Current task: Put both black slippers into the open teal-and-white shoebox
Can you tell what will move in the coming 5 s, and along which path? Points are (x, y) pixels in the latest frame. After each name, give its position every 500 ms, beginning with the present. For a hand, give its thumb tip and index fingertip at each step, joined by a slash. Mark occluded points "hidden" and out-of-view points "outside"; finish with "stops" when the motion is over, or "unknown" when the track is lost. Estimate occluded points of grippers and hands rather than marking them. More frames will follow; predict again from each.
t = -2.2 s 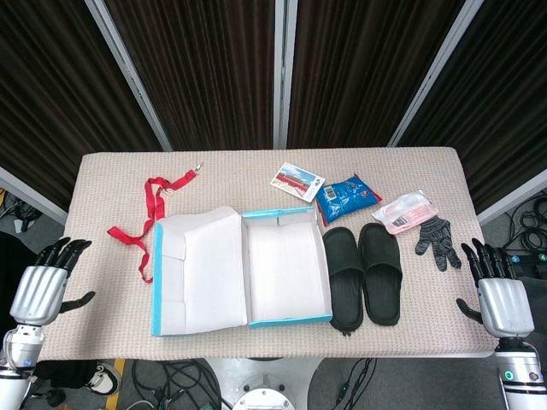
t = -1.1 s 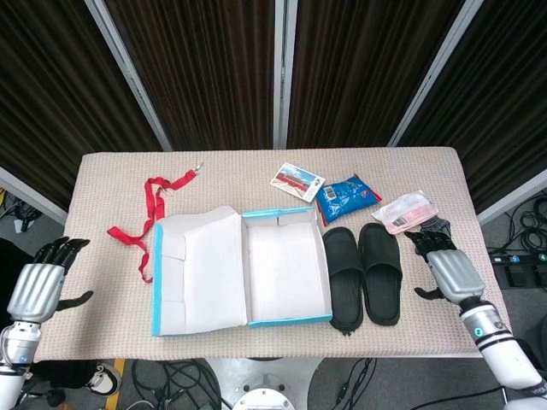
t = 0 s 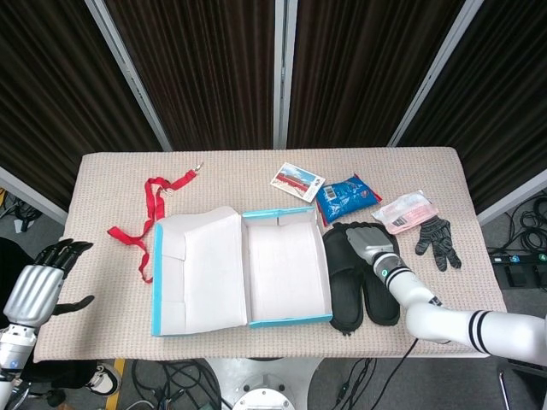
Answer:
black slipper: (344, 279) (344, 279) (344, 279) (344, 278) (350, 264) (339, 245) (307, 246) (277, 255) (262, 261) (254, 264) (251, 263)
right robot hand: (350, 260)/(333, 225) (348, 265)/(333, 230) (347, 267)/(334, 231) (349, 266)/(340, 233) (356, 254)/(347, 215) (351, 244)/(340, 193) (322, 244)/(309, 195) (291, 249)/(280, 208) (275, 253)/(266, 217) (268, 254)/(257, 222) (266, 253)/(254, 223)

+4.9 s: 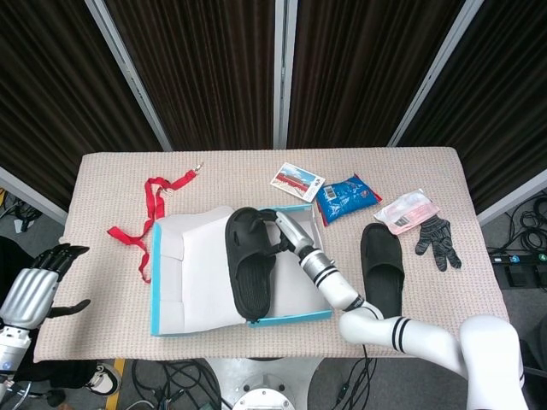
black slipper: (250, 261) (253, 265) (258, 266) (264, 267) stops
left robot hand: (89, 302)/(88, 249) (89, 303)/(89, 250) (90, 303)/(90, 250) (91, 303)/(92, 251) (92, 303)/(93, 251) (94, 303)/(95, 250) (98, 304)/(101, 251) (103, 304)/(107, 252) stops
right robot hand: (266, 252)/(254, 221) (267, 256)/(257, 226) (272, 258)/(262, 227) (278, 258)/(266, 226) (275, 262)/(261, 217) (288, 257)/(273, 200) (342, 254)/(329, 194) (390, 262)/(380, 212) (389, 266)/(378, 224) (387, 267)/(377, 226) (386, 267)/(374, 228)

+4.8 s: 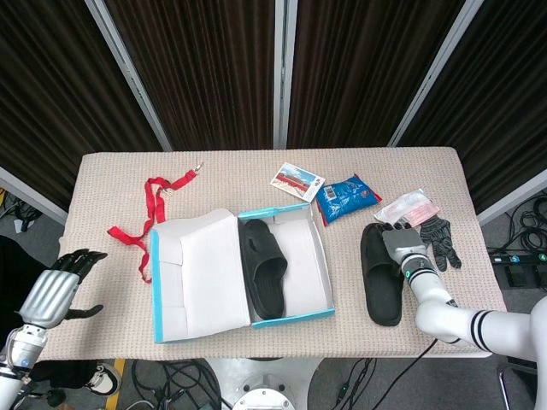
black slipper: (382, 273) (382, 273) (382, 273) (382, 274) (381, 259) (353, 246) (314, 247) (301, 255) (297, 257) (299, 258) (303, 261)
right robot hand: (386, 267)/(375, 227) (386, 267)/(373, 228) (385, 266)/(372, 230) (385, 265)/(375, 231) (387, 253)/(376, 212) (365, 242)/(354, 197) (329, 243)/(317, 199) (314, 247)/(304, 210) (310, 248)/(300, 214) (313, 250)/(303, 216) (318, 254)/(304, 216)

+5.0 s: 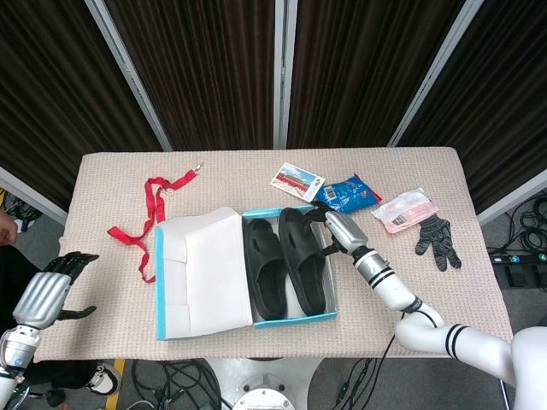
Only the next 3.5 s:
right robot hand: (318, 254)/(304, 216) (317, 261)/(303, 204) (313, 251)/(293, 185) (302, 243)/(283, 184) (302, 238)/(283, 194) (300, 226)/(281, 192) (371, 243)/(354, 203) (433, 279)/(422, 235)

